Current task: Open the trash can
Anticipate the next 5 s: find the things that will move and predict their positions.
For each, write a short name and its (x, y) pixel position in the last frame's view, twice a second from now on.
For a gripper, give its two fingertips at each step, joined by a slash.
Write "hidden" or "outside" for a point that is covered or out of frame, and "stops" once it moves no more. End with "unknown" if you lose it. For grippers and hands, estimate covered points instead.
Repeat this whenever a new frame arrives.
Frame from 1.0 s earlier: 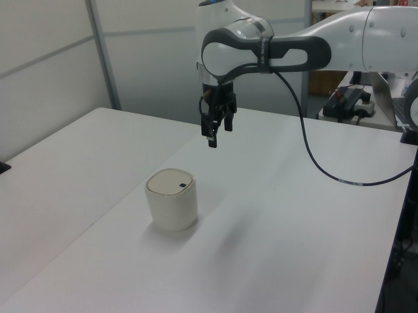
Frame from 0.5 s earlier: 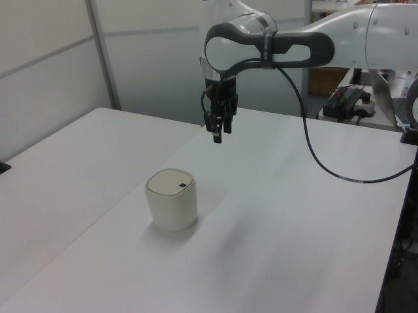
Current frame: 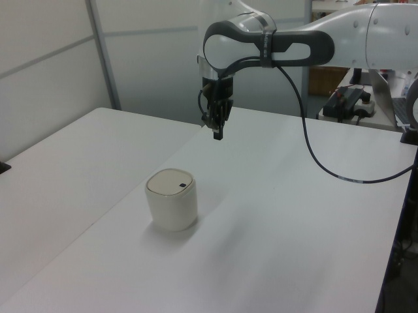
white trash can lid: (170, 182) (170, 182) (170, 182) (169, 182) (167, 180) (152, 163) stops
gripper: (220, 138)/(218, 139) (202, 141)/(202, 141) (180, 168)/(180, 168) (177, 182)/(177, 182) (176, 182)/(176, 182) (191, 154)/(188, 158) (217, 134)/(206, 145) (221, 128)/(206, 142) (226, 125)/(210, 138) (226, 126)/(210, 140) (229, 130)/(214, 144)

